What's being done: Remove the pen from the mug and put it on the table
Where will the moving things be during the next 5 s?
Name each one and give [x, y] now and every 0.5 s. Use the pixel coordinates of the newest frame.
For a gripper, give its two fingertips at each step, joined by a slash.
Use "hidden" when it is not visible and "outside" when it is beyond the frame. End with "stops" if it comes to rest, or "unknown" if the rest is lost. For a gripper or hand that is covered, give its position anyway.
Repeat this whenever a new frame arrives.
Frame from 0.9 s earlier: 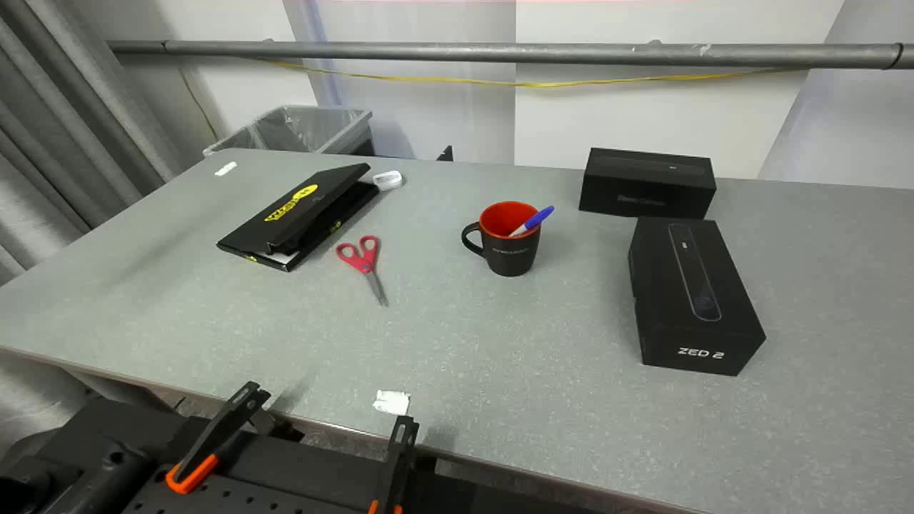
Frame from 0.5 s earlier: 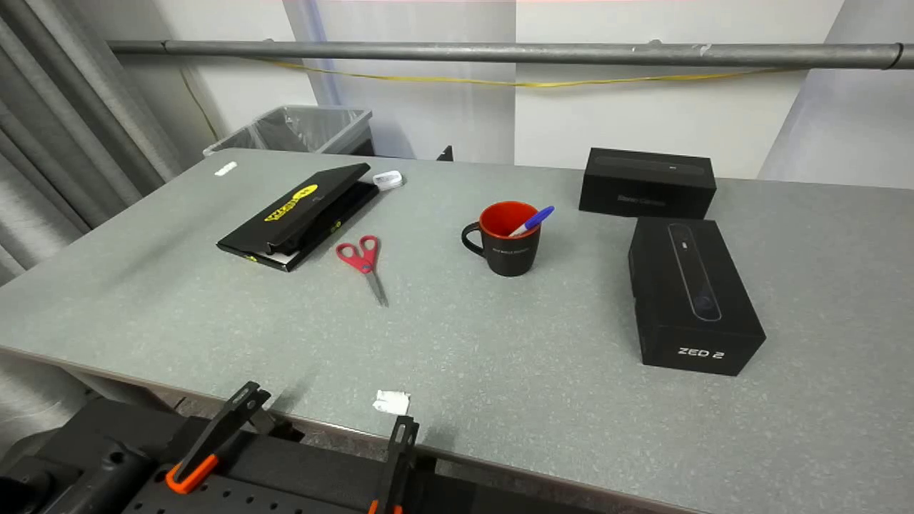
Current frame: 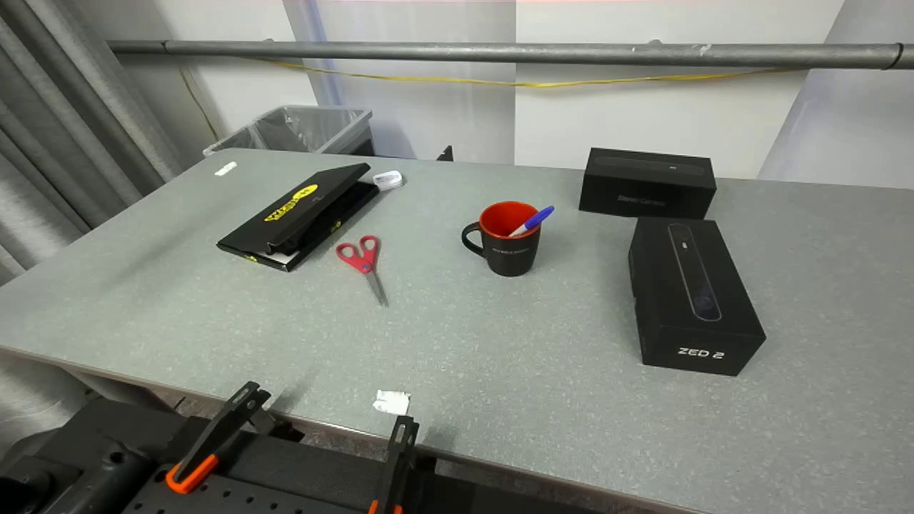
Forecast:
gripper: outside [460, 32]/[386, 36] [469, 38]/[399, 39] [484, 94]/[443, 79] [527, 132]/[503, 113] [526, 130]/[504, 111] [539, 168]/[521, 145] [529, 201]/[519, 175] [552, 214]/[543, 189] [551, 226]/[544, 205] [549, 217]/[547, 211]

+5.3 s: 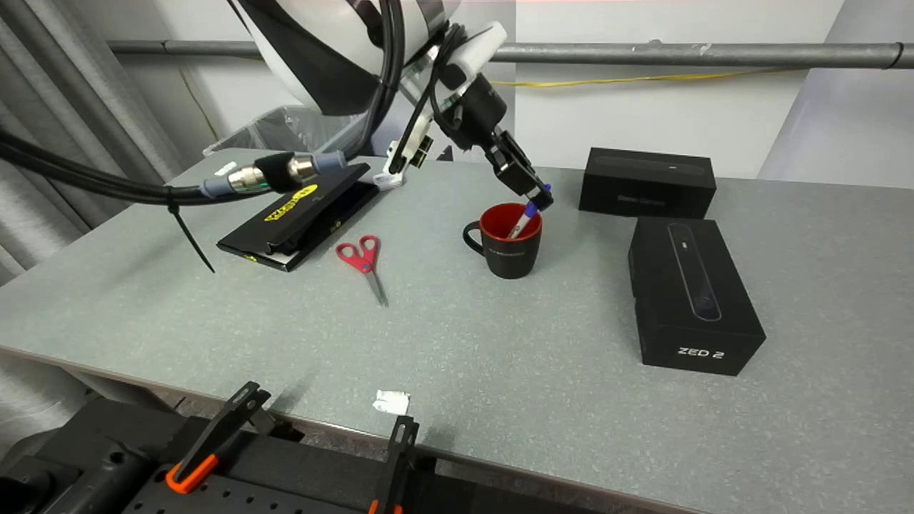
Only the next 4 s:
white marker pen with blue cap: [520, 224] [489, 168] [438, 169] [417, 246] [422, 269] [433, 280] [448, 293] [463, 306] [474, 316]
gripper: [546, 204]/[544, 200] [524, 117]/[522, 112] [469, 145]/[465, 142] [446, 224]/[442, 223] [454, 247]/[450, 247] [458, 252]/[453, 252] [466, 249]/[449, 253] [471, 236]/[439, 248] [472, 235]/[440, 247]

